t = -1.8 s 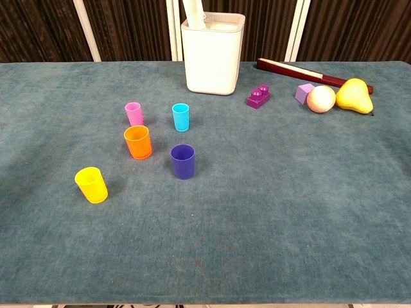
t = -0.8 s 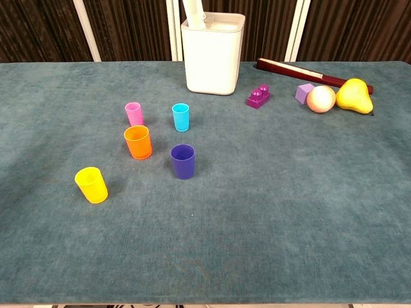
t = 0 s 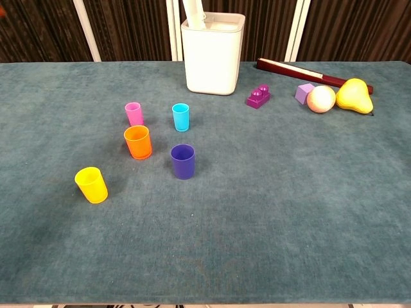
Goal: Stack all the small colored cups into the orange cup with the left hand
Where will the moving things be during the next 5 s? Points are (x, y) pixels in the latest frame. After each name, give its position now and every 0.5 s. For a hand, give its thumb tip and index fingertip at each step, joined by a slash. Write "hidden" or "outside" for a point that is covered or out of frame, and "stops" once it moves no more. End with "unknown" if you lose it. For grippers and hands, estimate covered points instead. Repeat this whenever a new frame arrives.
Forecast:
dark blue cup: (183, 161) (183, 161) (183, 161) (183, 161) (182, 162) (182, 155) (163, 119) (134, 101) (131, 114) (133, 124) (136, 134)
left robot hand: outside (80, 141)/(136, 97) (147, 167)/(189, 133) (158, 170)/(190, 142) (168, 171)/(191, 150) (173, 160)/(190, 144) (155, 123)/(172, 106) (126, 105)/(141, 88) (123, 118)/(138, 103) (125, 129)/(140, 113) (121, 121)/(150, 88)

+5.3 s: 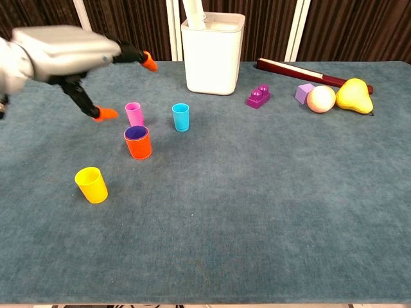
yellow cup: (92, 185) (92, 185) (92, 185) (92, 185) (92, 185) (94, 178) (97, 169) (119, 114) (132, 105) (127, 112) (128, 118)
left robot hand: (118, 115)/(157, 71) (36, 153)/(89, 111) (36, 183)/(86, 144) (56, 189)/(101, 153) (73, 193)/(108, 165) (82, 185)/(108, 165) (87, 172)/(106, 158) (110, 116)/(126, 100) (125, 107)/(139, 92) (120, 114)/(133, 100) (122, 121)/(135, 107)

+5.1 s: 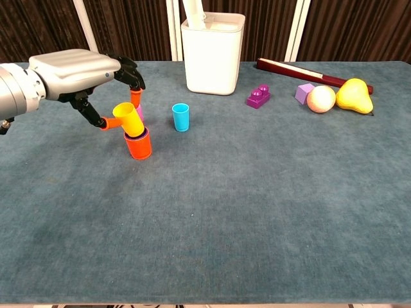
yellow cup: (128, 119) (128, 130) (137, 140) stops
light blue cup: (181, 117) (181, 117) (181, 117) (181, 117) (181, 117) (181, 117) (181, 117) (181, 117) (180, 116) (183, 106) (178, 90)
left robot hand: (122, 122)/(135, 108) (118, 128)/(139, 108) (125, 126)/(158, 87) (142, 105)/(167, 73) (156, 112)/(177, 88) (167, 120)/(184, 100) (175, 122)/(188, 105) (178, 119)/(189, 108) (179, 116)/(188, 108) (182, 106)/(190, 97) (176, 90)/(186, 80)

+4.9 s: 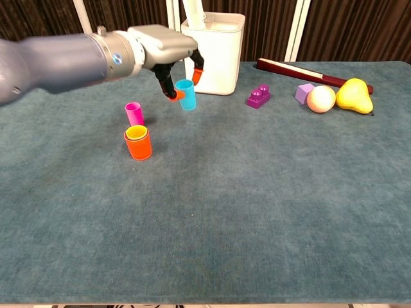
light blue cup: (186, 94) (155, 76) (129, 88) (129, 108) (132, 119) (133, 125) (137, 138) stops
left robot hand: (185, 95)/(194, 85) (152, 75)/(164, 65) (125, 87)/(138, 78) (124, 107)/(138, 98) (128, 118)/(141, 110) (128, 123)/(144, 114) (130, 109)/(165, 75) (121, 93)/(146, 66) (118, 103)/(138, 80) (122, 113)/(139, 96) (128, 115)/(141, 102)

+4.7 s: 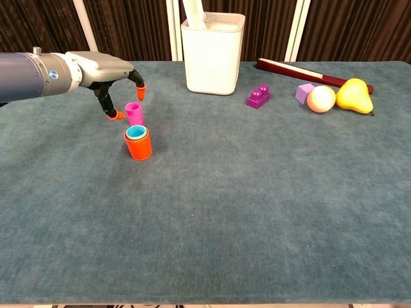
pink cup: (134, 115) (134, 115) (134, 115) (140, 110) (141, 94) (131, 99) (127, 110) (132, 120) (134, 129) (137, 139) (137, 139)
left robot hand: (126, 116)/(141, 101) (129, 115)/(141, 103) (131, 115)/(139, 107) (138, 110)/(145, 102) (137, 94)/(147, 85) (127, 98)/(138, 89) (122, 109)/(133, 100) (127, 119)/(140, 111) (127, 120)/(150, 105) (101, 89)/(139, 52) outside

